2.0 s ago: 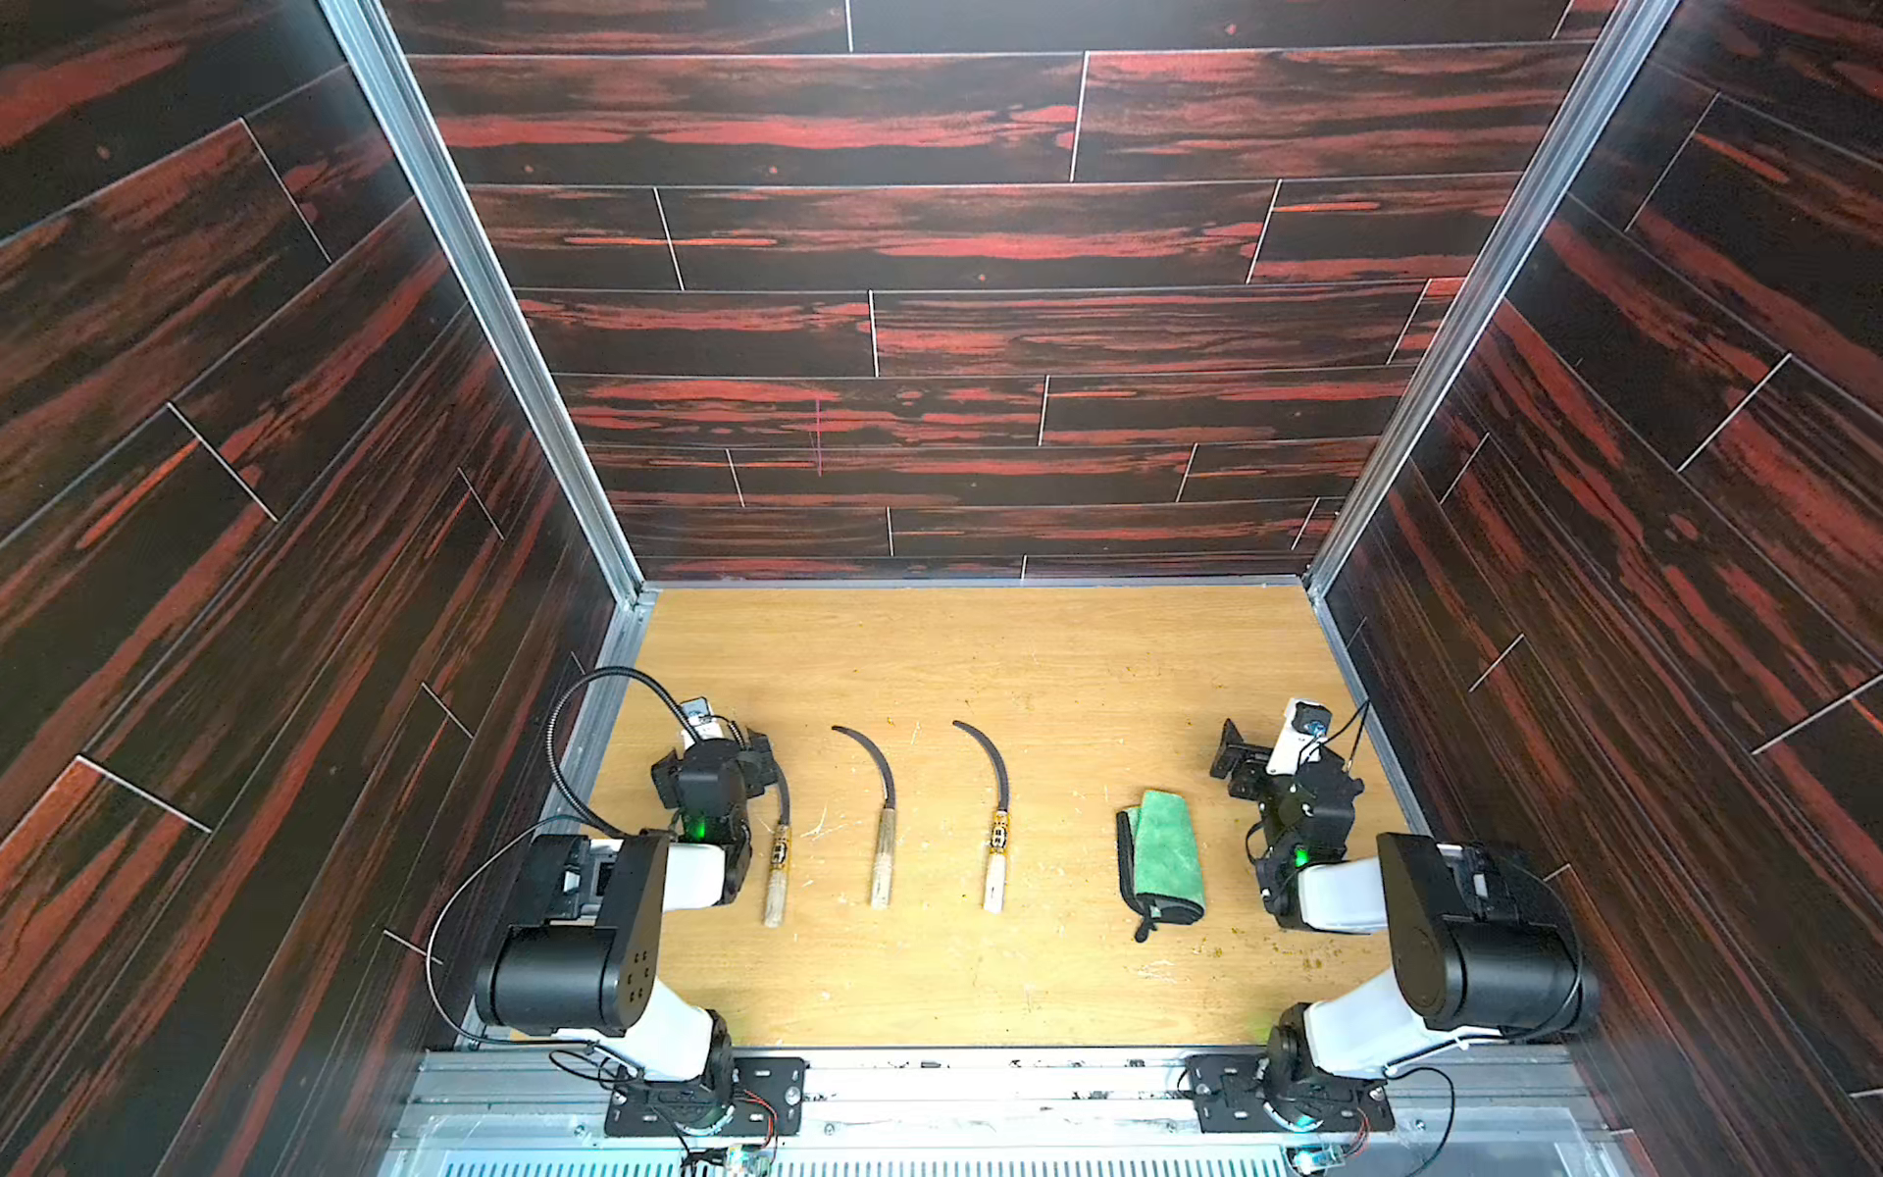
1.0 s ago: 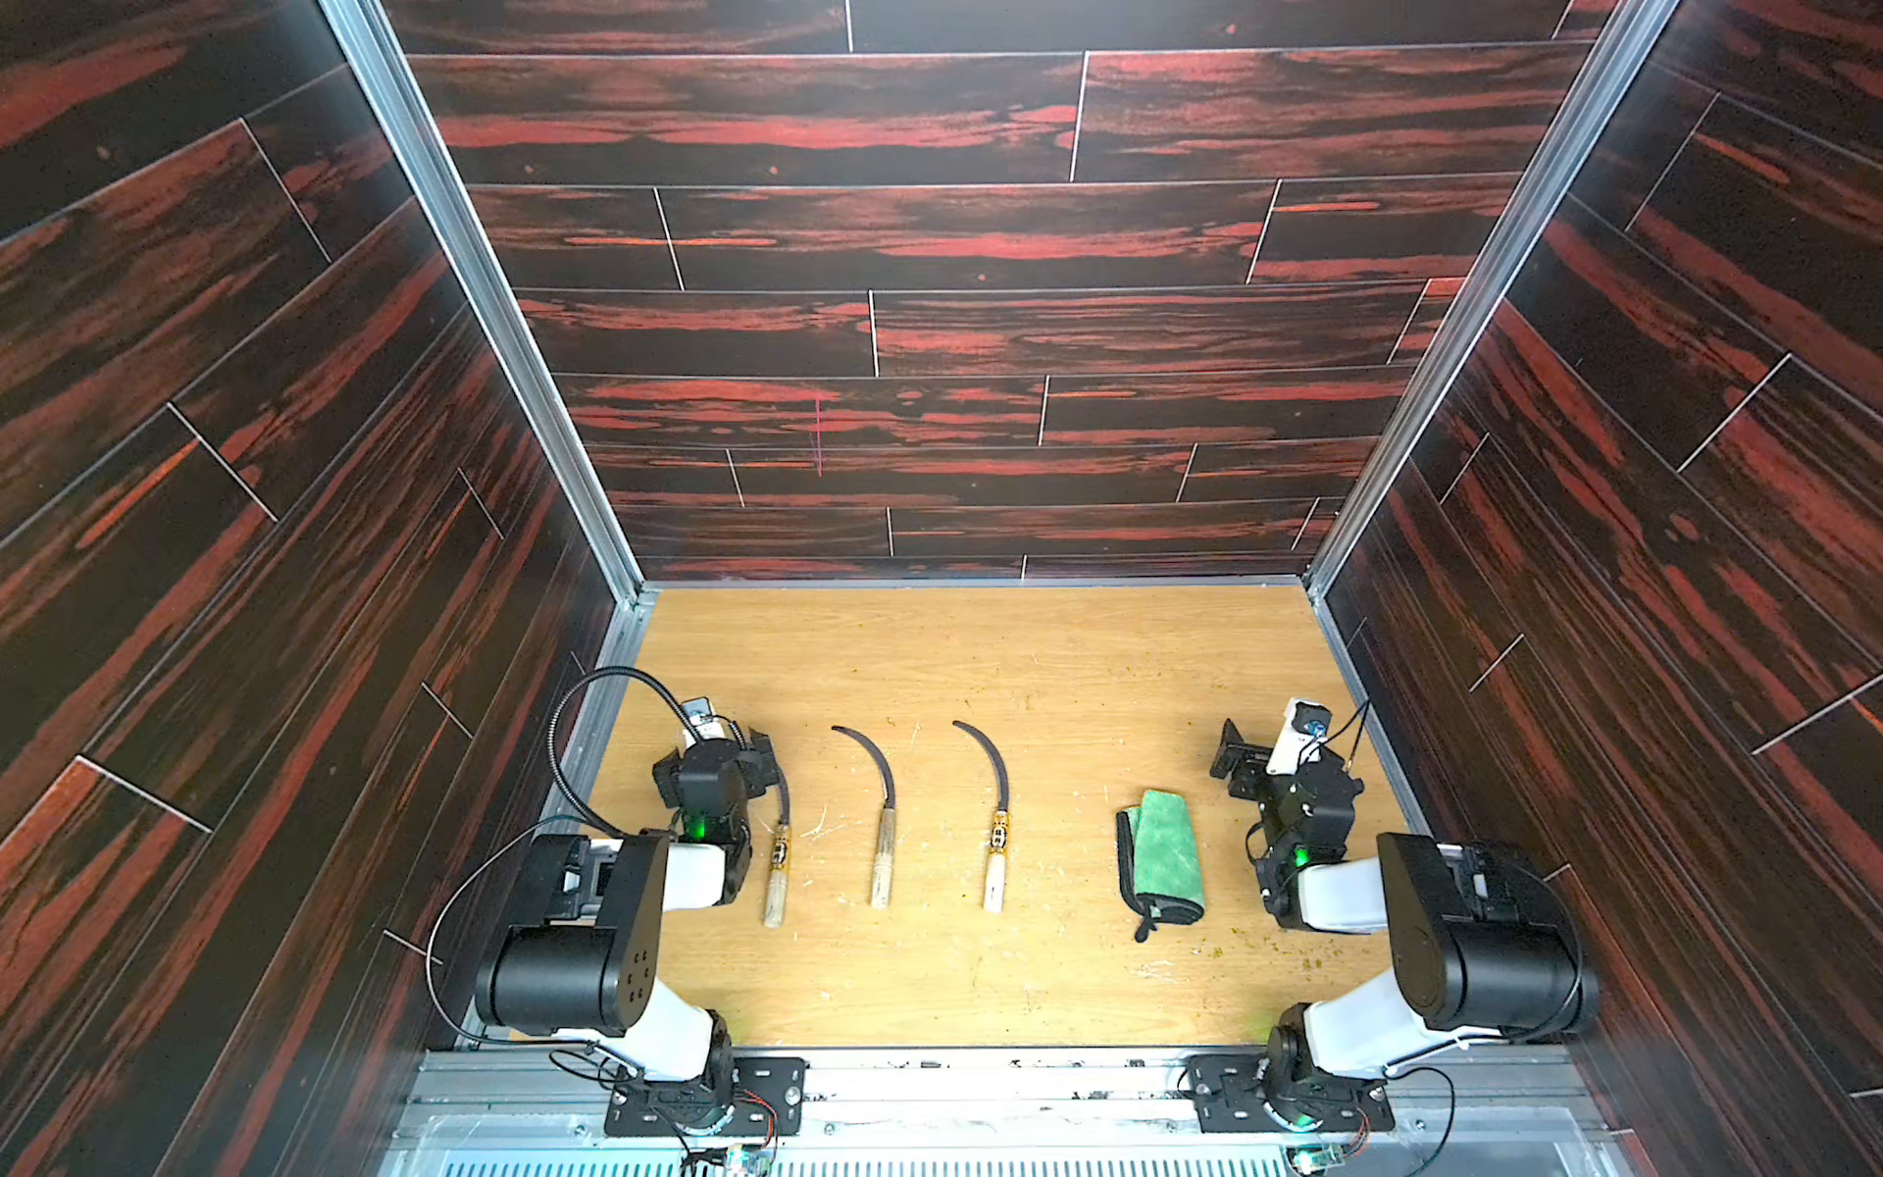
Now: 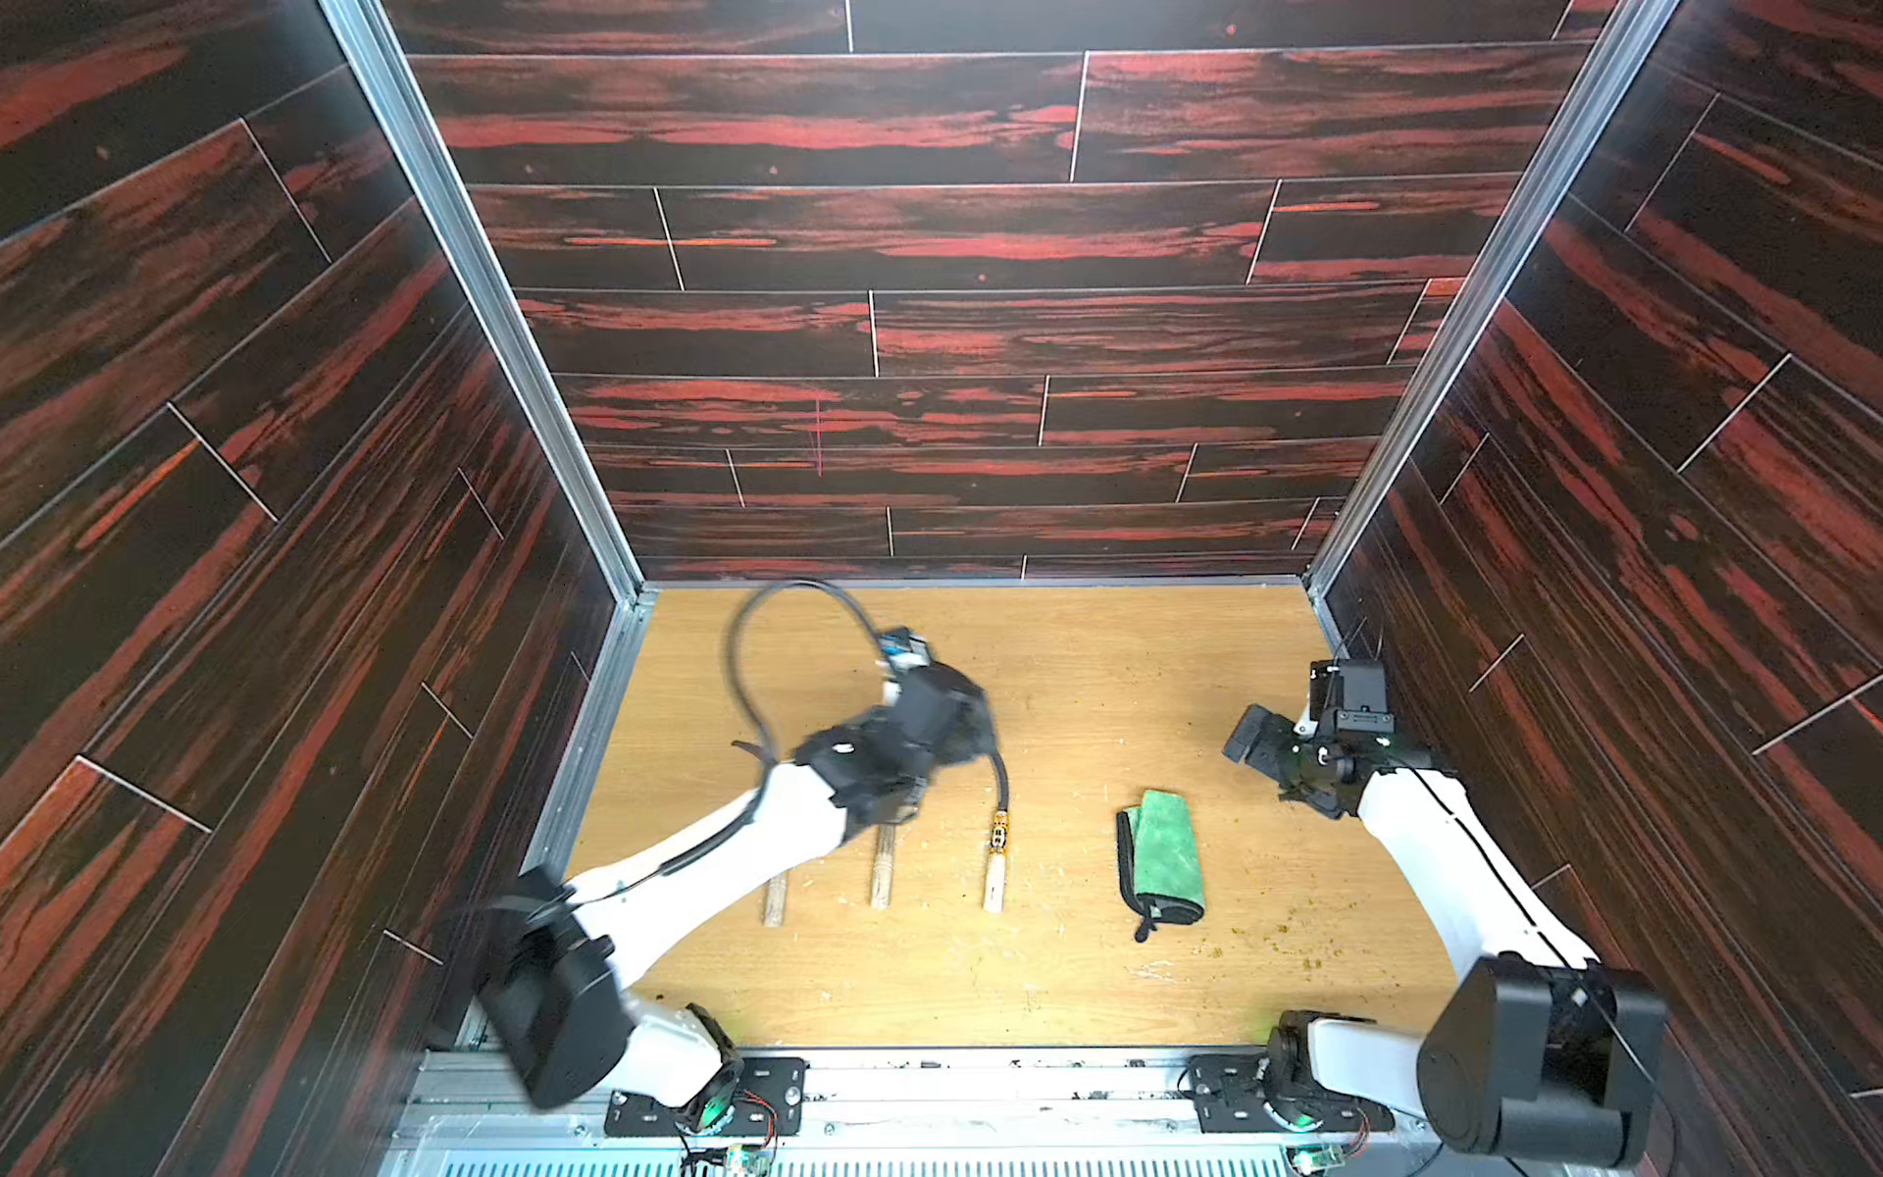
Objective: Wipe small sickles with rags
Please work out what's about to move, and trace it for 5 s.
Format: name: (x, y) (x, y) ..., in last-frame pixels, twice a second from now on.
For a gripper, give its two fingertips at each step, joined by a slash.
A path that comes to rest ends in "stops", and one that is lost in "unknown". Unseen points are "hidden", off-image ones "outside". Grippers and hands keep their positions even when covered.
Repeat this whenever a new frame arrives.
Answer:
green rag with black edging: (1162, 859) (1162, 859) (1162, 859) (1162, 859) (1162, 859) (1161, 859) (1160, 859) (1159, 855) (1159, 835) (1159, 833) (1150, 821)
robot's left gripper: (904, 720)/(979, 706) (1072, 798)/(1091, 799) (1133, 853)/(1148, 855) (1135, 879)/(1138, 880) (1132, 877)/(1132, 877) (1131, 877)/(1131, 877) (1130, 875)/(1130, 875) (1076, 867)/(1109, 867) (972, 901)/(1019, 908) (962, 906)/(1003, 909) (978, 899)/(999, 899)
robot's right gripper: (1234, 738)/(1296, 783) (1219, 786)/(1270, 834) (1199, 806)/(1247, 854) (1181, 823)/(1232, 867) (1157, 840)/(1210, 880) (1132, 832)/(1181, 872) (1128, 840)/(1151, 860) (1148, 849)/(1152, 853) (1152, 826)/(1156, 830) stops

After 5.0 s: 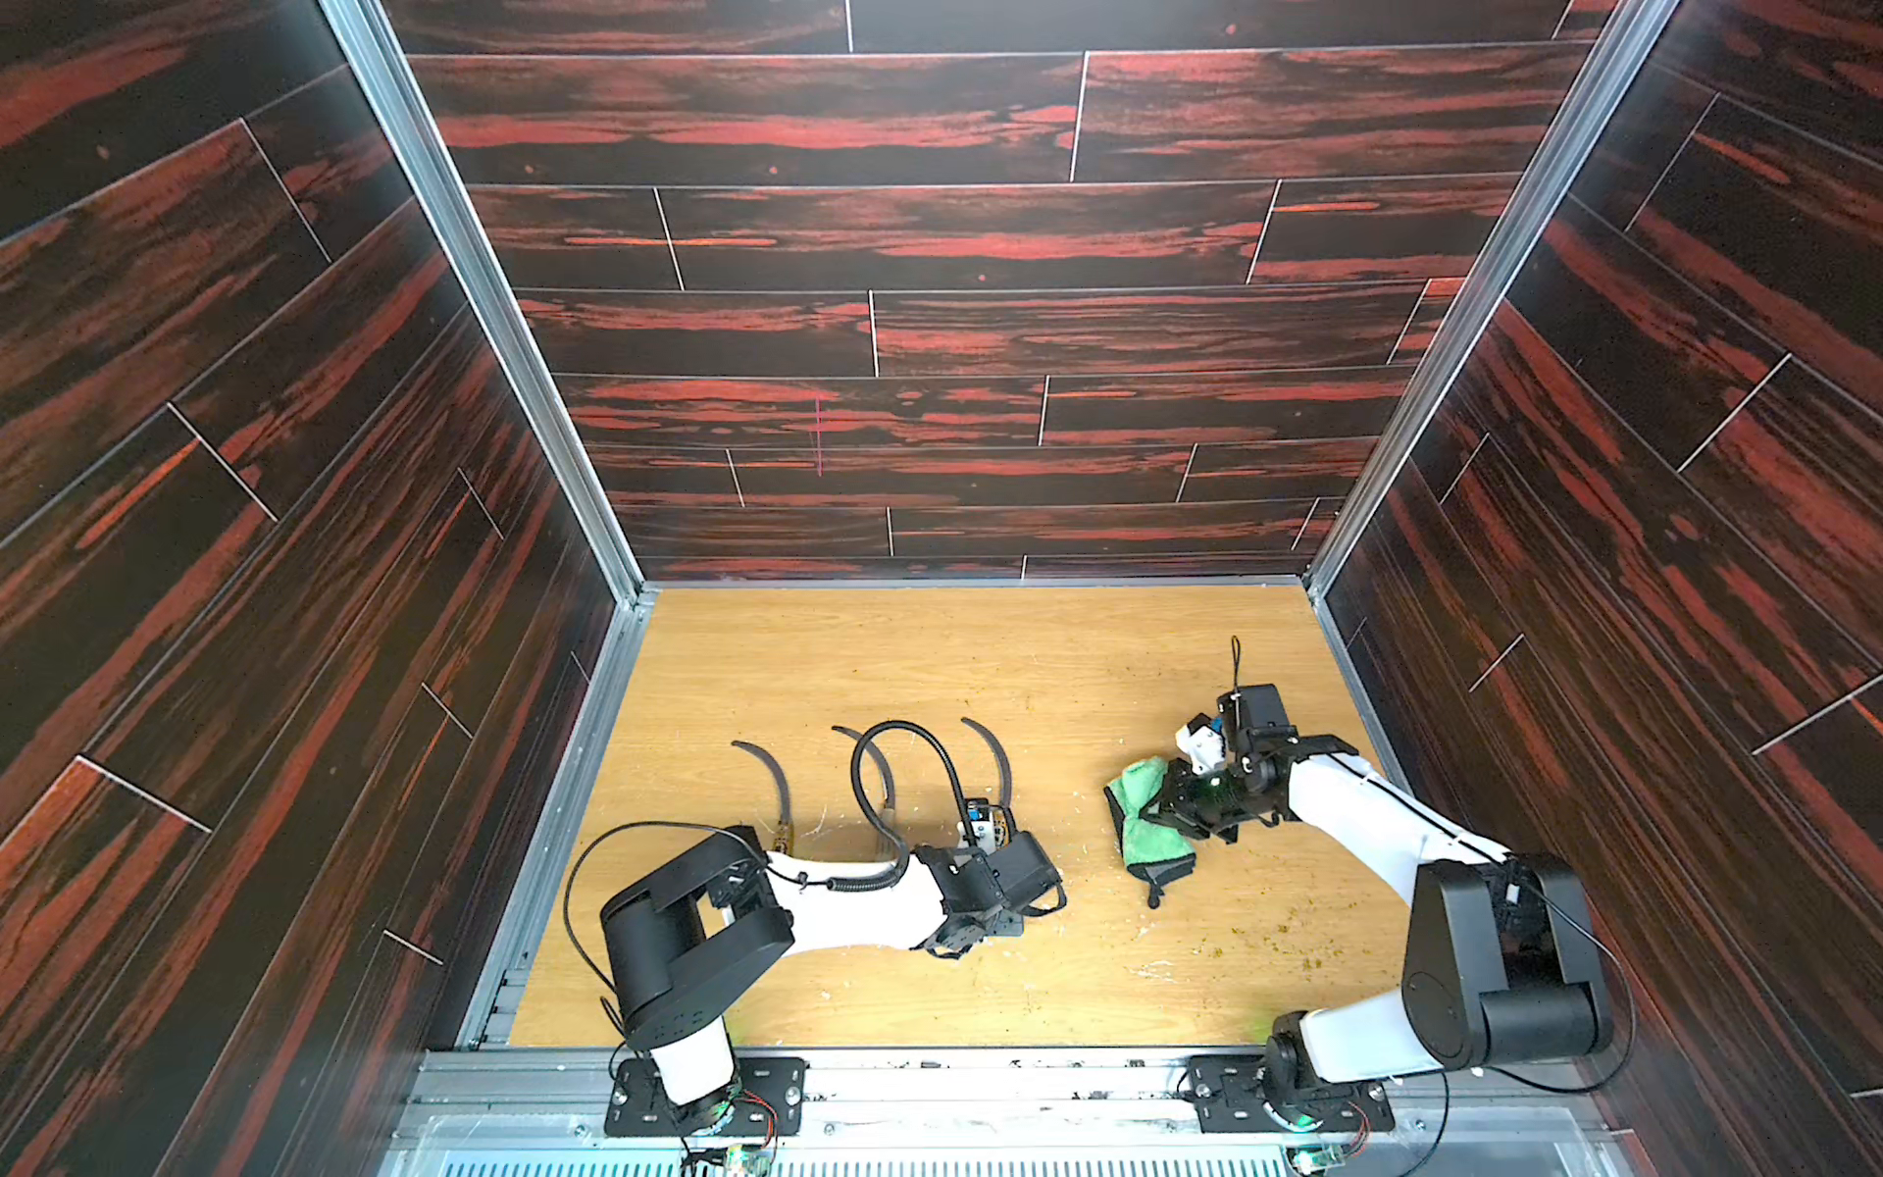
green rag with black edging: (1150, 821) (1095, 786) (1038, 798) (1009, 842) (1004, 846) (1027, 817) (1052, 797) (1050, 829) (1011, 857) (1022, 829) (1046, 786)
robot's right gripper: (1141, 816)/(1146, 819) (1087, 780)/(1092, 782) (1025, 788)/(1030, 789) (998, 841)/(1003, 842) (992, 851)/(996, 853) (1026, 812)/(1031, 813) (1054, 785)/(1059, 786) (1043, 820)/(1048, 821) (993, 861)/(998, 862) (1024, 816)/(1028, 818) (1033, 789)/(1037, 791)

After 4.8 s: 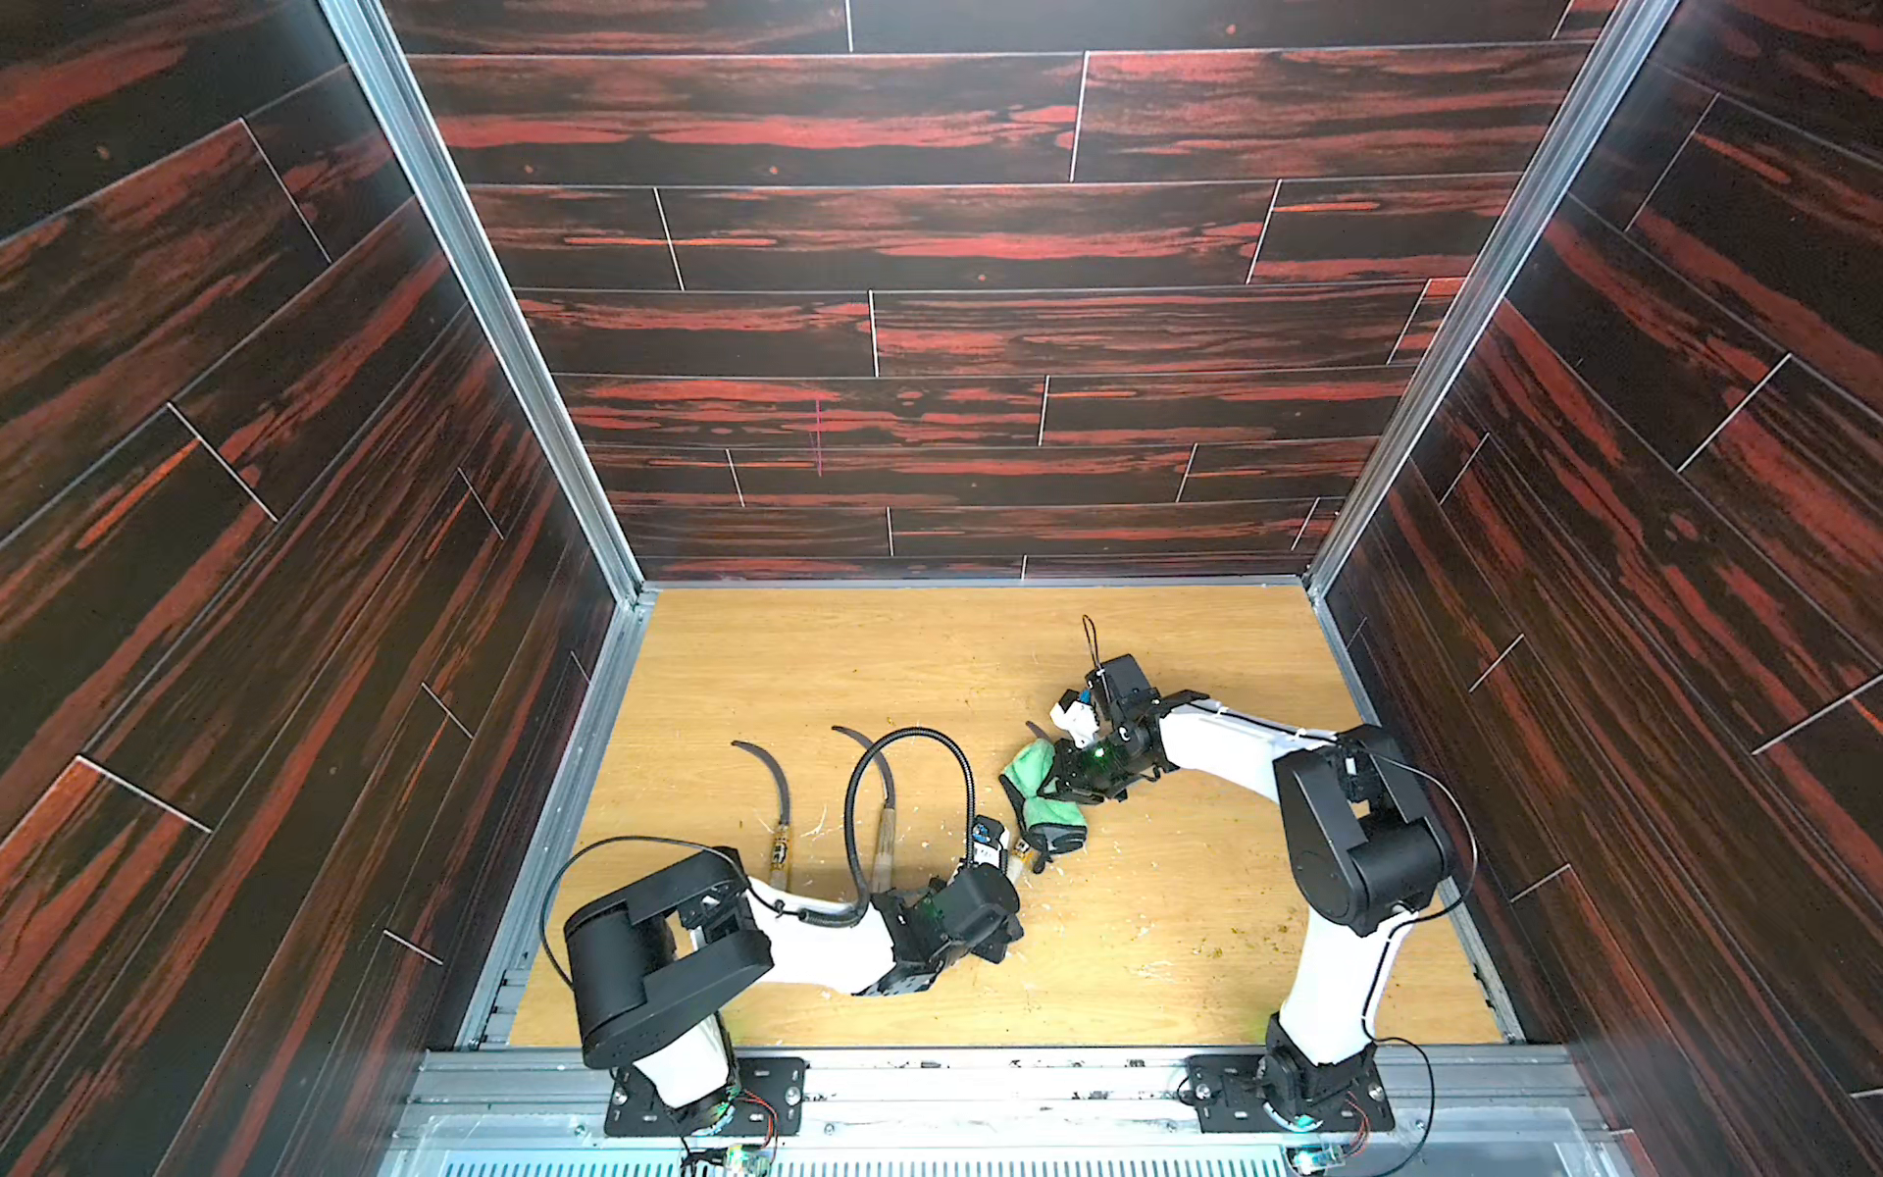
green rag with black edging: (1041, 797) (1052, 769) (1073, 744) (1102, 733) (1088, 750) (1047, 801) (1039, 816) (1040, 801) (1043, 768) (1045, 747) (1053, 791)
robot's right gripper: (1042, 795)/(1046, 797) (1030, 762)/(1034, 763) (1075, 736)/(1078, 737) (1096, 728)/(1101, 731) (1088, 742)/(1092, 744) (1037, 801)/(1041, 802) (1034, 820)/(1038, 822) (1041, 807)/(1046, 809) (1049, 784)/(1054, 786) (1044, 744)/(1047, 747) (1053, 814)/(1056, 818)

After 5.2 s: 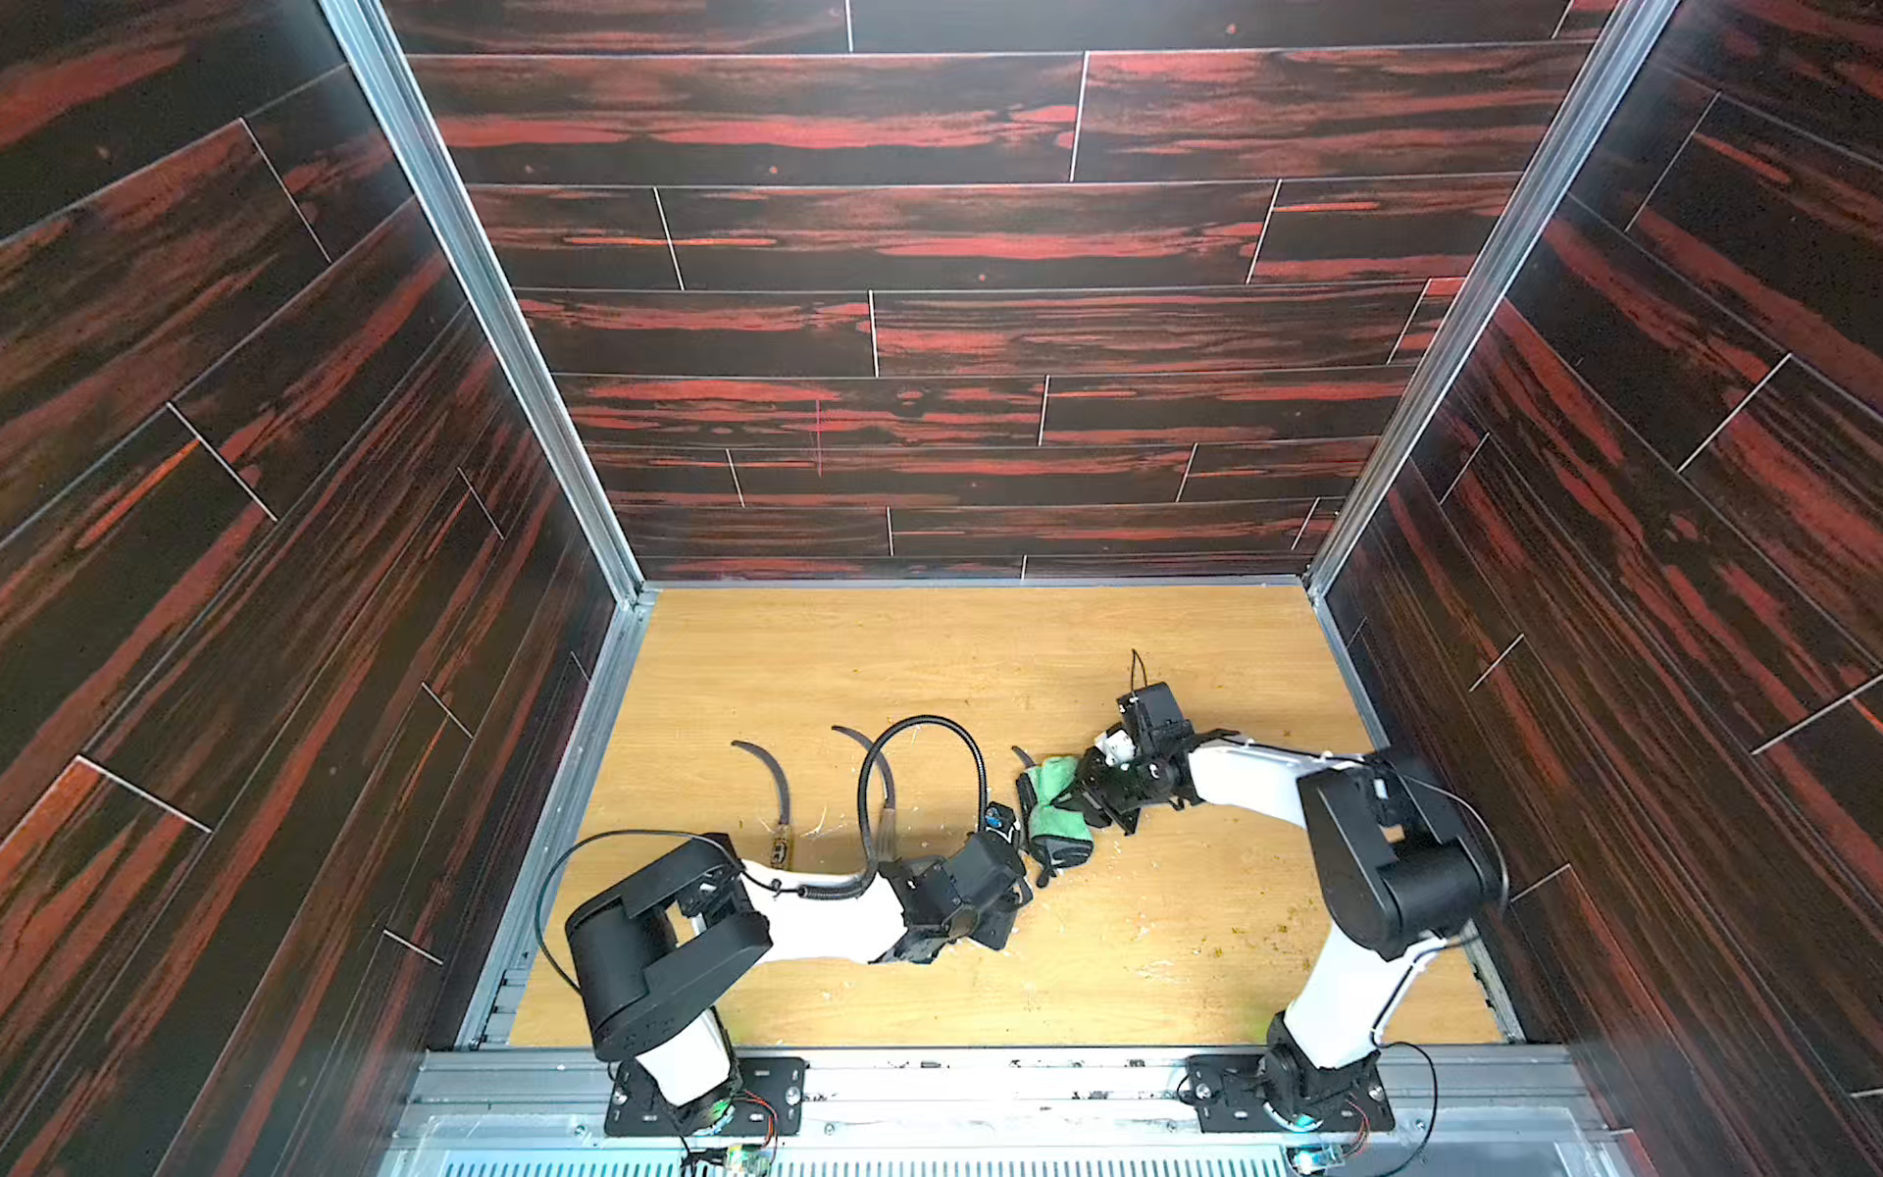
small sickle with yellow-labelled wooden handle: (1033, 839) (1034, 837) (1041, 841) (1044, 844) (1043, 842) (1042, 840) (1050, 844) (1046, 837) (1034, 728) (1051, 705) (1061, 693)
green rag with black edging: (1056, 812) (1050, 766) (1067, 730) (1078, 731) (1067, 733) (1056, 735) (1068, 711) (1110, 693) (1114, 719) (1103, 696) (1100, 685)
robot's left gripper: (993, 896)/(1007, 903) (993, 890)/(1007, 896) (1004, 901)/(1017, 909) (1006, 902)/(1019, 910) (1003, 895)/(1017, 903) (1003, 892)/(1016, 899) (1007, 904)/(1021, 912) (1007, 903)/(1021, 910) (1025, 776)/(1037, 776) (1051, 738)/(1056, 734) (1069, 731)/(1072, 726)
robot's right gripper: (1052, 807)/(1055, 812) (1046, 767)/(1049, 772) (1060, 697)/(1063, 701) (1069, 777)/(1072, 781) (1052, 818)/(1055, 821) (1050, 763)/(1054, 765) (1063, 705)/(1067, 708) (1106, 687)/(1110, 690) (1110, 712)/(1113, 716) (1099, 684)/(1101, 687) (1080, 676)/(1082, 679)

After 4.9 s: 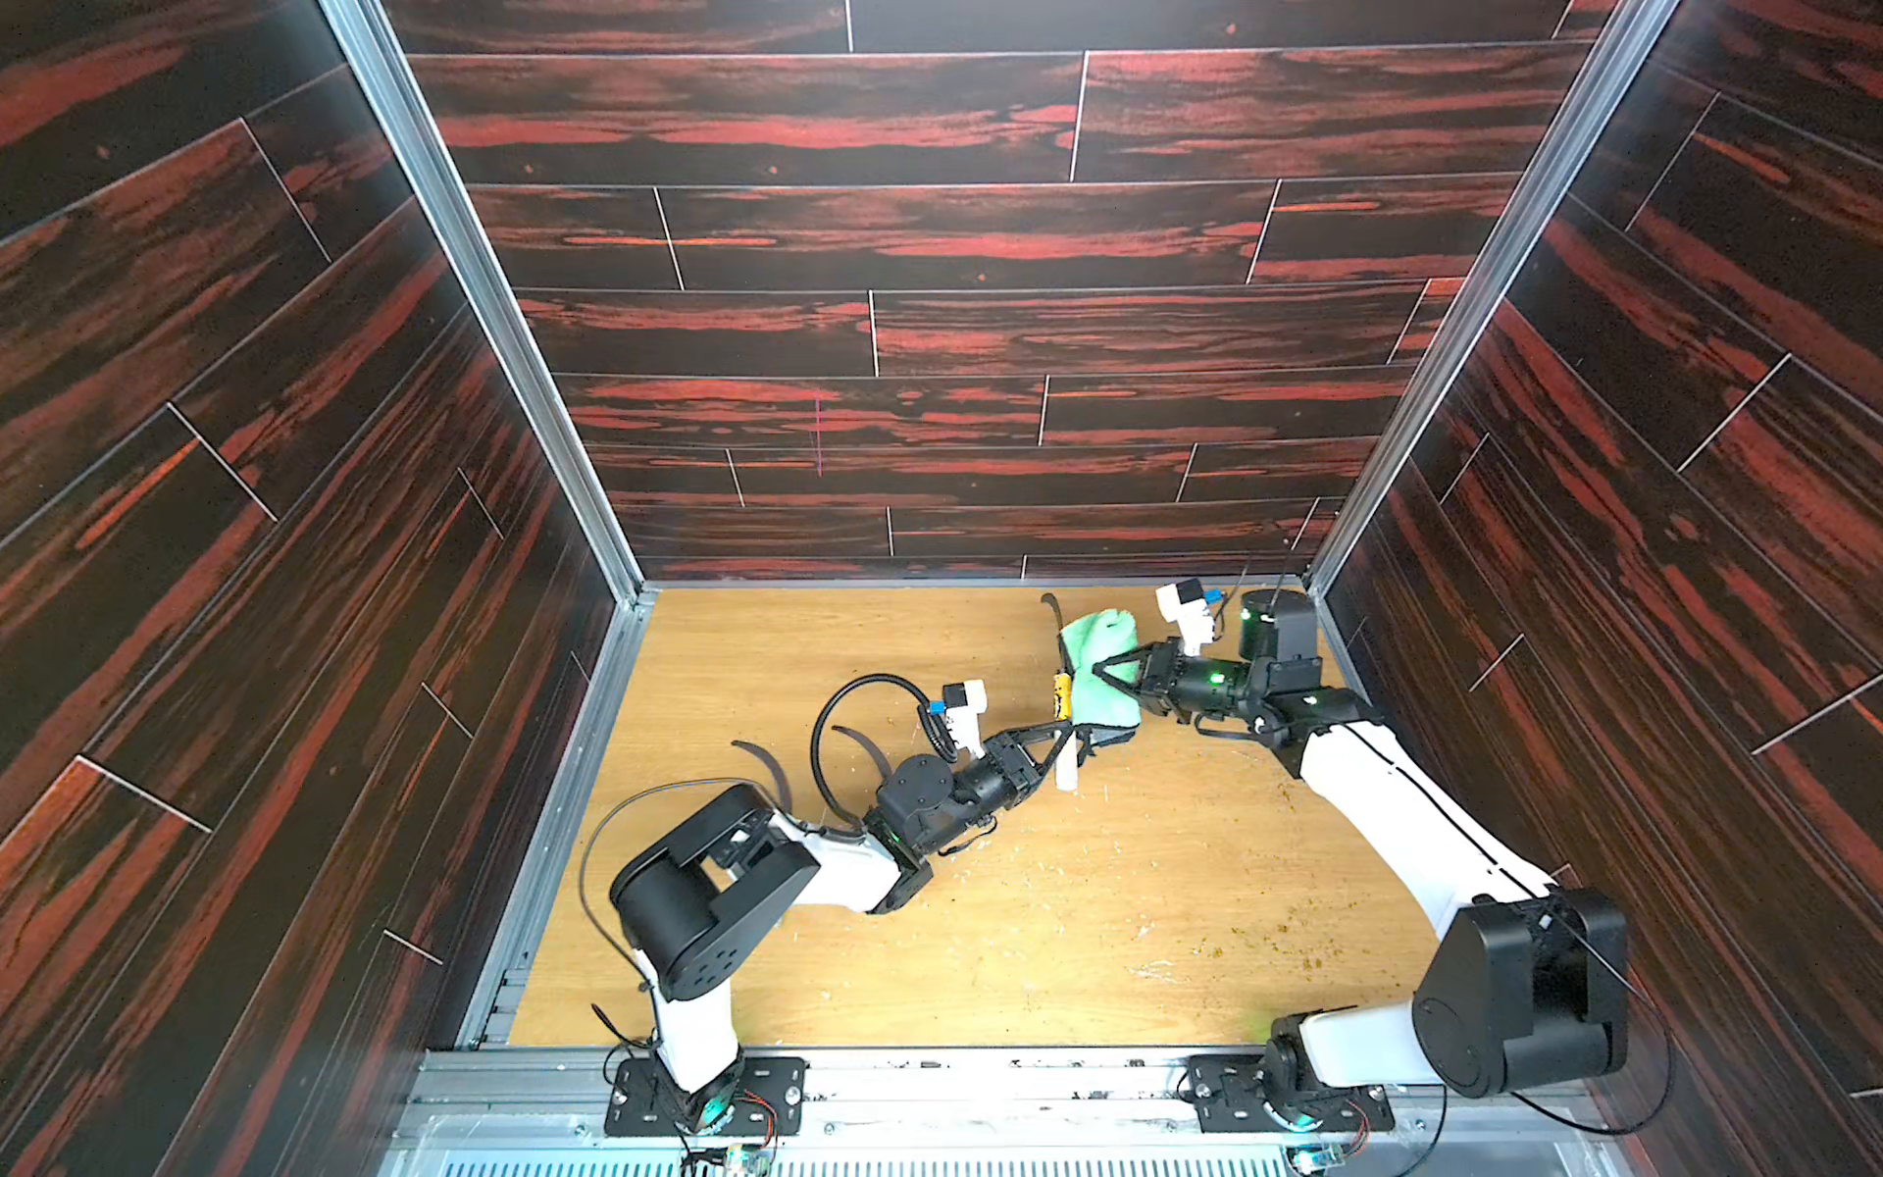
small sickle with yellow-labelled wooden handle: (1062, 694) (1058, 691) (1054, 680) (1052, 667) (1058, 665) (1057, 659) (1060, 660) (1064, 683) (1042, 728) (1012, 745) (1012, 748)
green rag with black edging: (1103, 677) (1092, 708) (1082, 733) (1089, 723) (1119, 677) (1103, 667) (1087, 723) (1102, 783) (1109, 817) (1109, 845) (1112, 855)
robot's left gripper: (1067, 732)/(1071, 726) (1063, 728)/(1067, 723) (1058, 715)/(1062, 710) (1047, 702)/(1052, 696) (1058, 699)/(1062, 695) (1067, 695)/(1070, 690) (1061, 700)/(1066, 695) (1070, 695)/(1074, 691) (1030, 763)/(1039, 760) (1000, 781)/(1012, 779) (998, 783)/(1010, 782)
robot's right gripper: (1093, 669)/(1095, 673) (1072, 698)/(1074, 701) (1070, 732)/(1072, 734) (1063, 734)/(1066, 737) (1134, 652)/(1137, 655) (1079, 663)/(1082, 666) (1070, 706)/(1074, 709) (1077, 802)/(1081, 804) (1095, 811)/(1100, 813) (1094, 841)/(1106, 845) (1086, 840)/(1131, 853)

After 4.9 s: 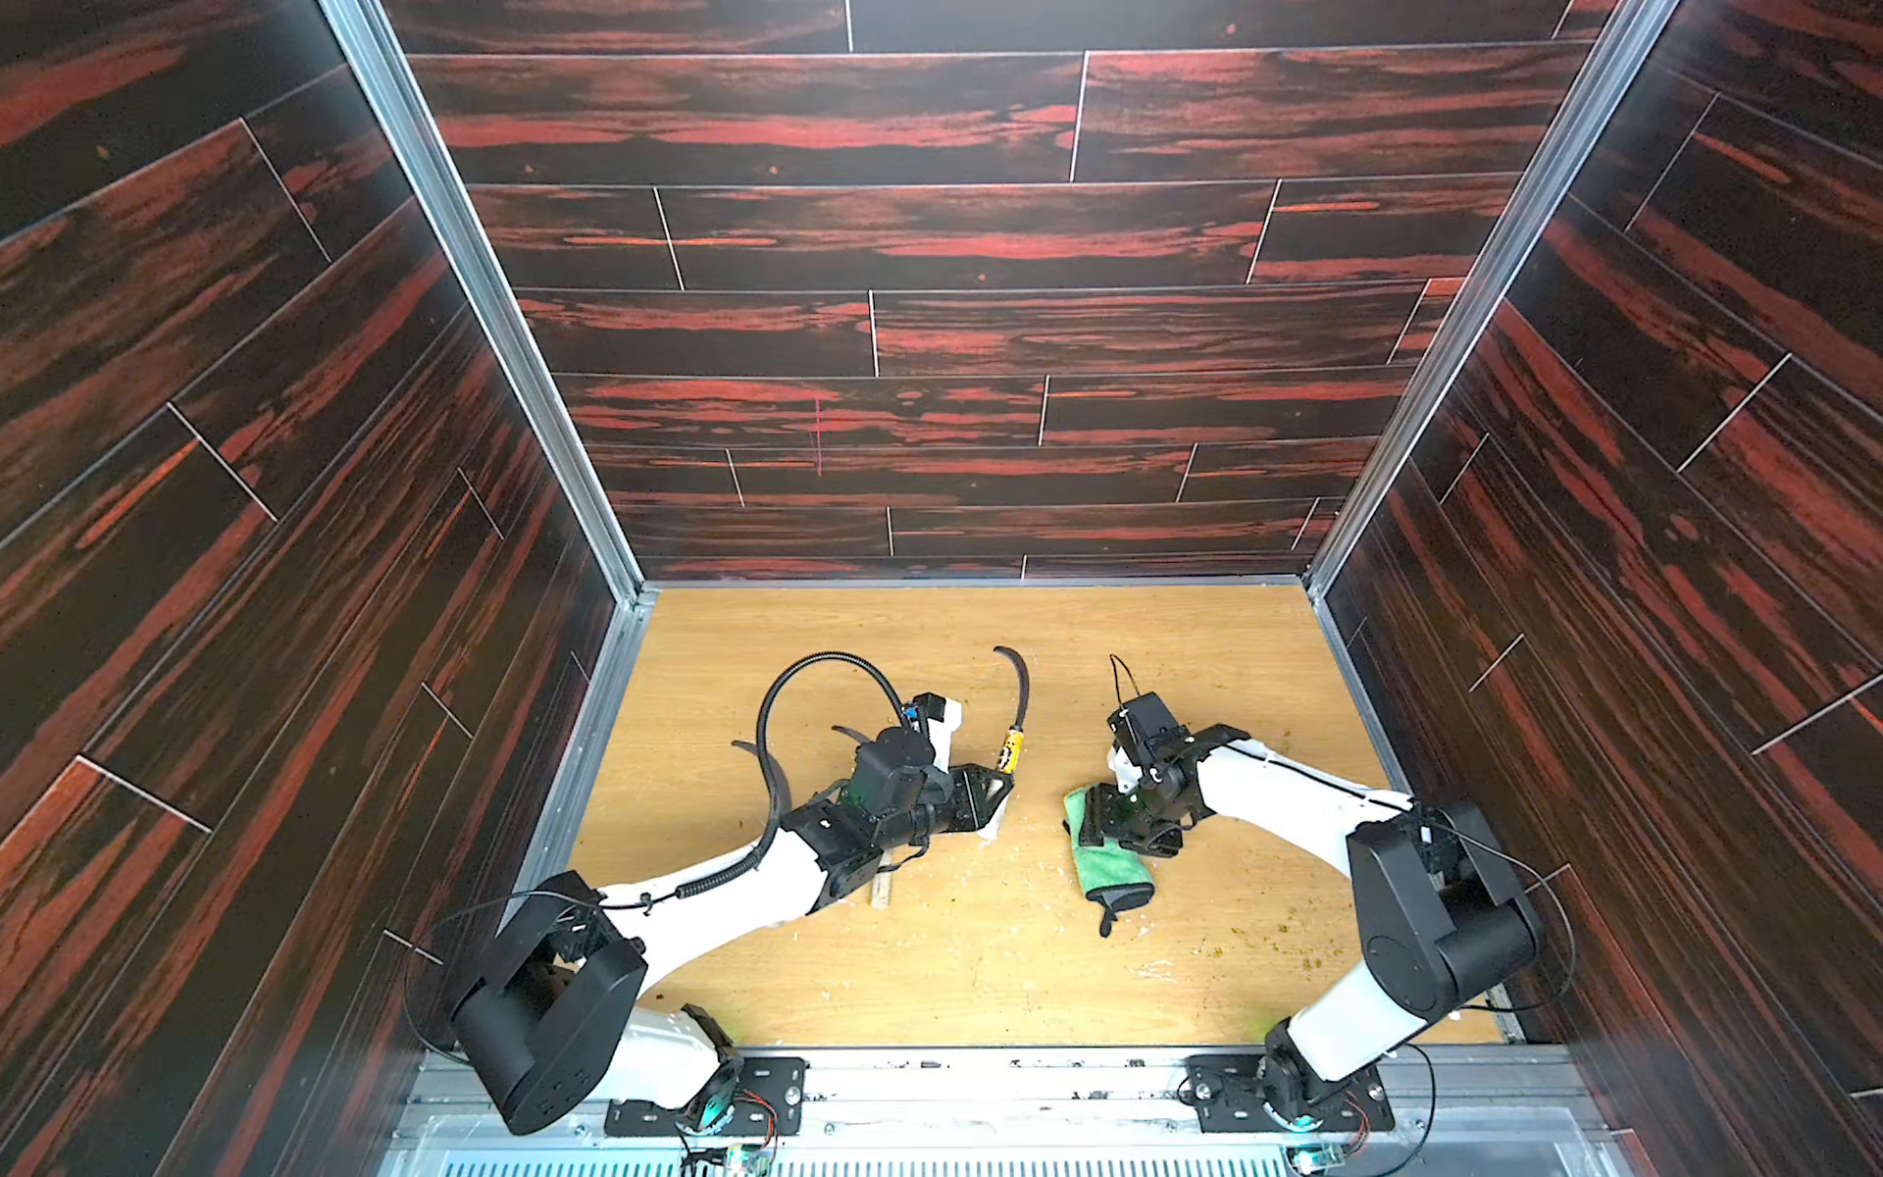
small sickle with yellow-labelled wooden handle: (1012, 747) (1014, 749) (1017, 751) (1028, 754) (1040, 760) (1059, 765) (1058, 746) (1061, 744) (1062, 744) (1046, 747) (1024, 750)
green rag with black edging: (1106, 853) (1134, 860) (1155, 865) stops
robot's left gripper: (998, 783)/(1010, 782) (999, 786)/(1011, 784) (1004, 786)/(1015, 785) (1014, 789)/(1025, 788) (1019, 793)/(1031, 792) (1045, 804)/(1055, 803) (1054, 786)/(1062, 785) (1055, 790)/(1076, 789) (1066, 798)/(1090, 800) (1078, 799)/(1089, 800) (1029, 809)/(1042, 808)
robot's right gripper: (1082, 839)/(1126, 852) (1112, 835)/(1161, 847) (1126, 848)/(1177, 860) (1116, 840)/(1174, 850) (1110, 827)/(1172, 837) (1056, 759)/(1097, 772) (1046, 750)/(1064, 758) (1048, 750)/(1057, 754) (1048, 753)/(1057, 758) (1044, 752)/(1060, 760) (1092, 770)/(1135, 785)

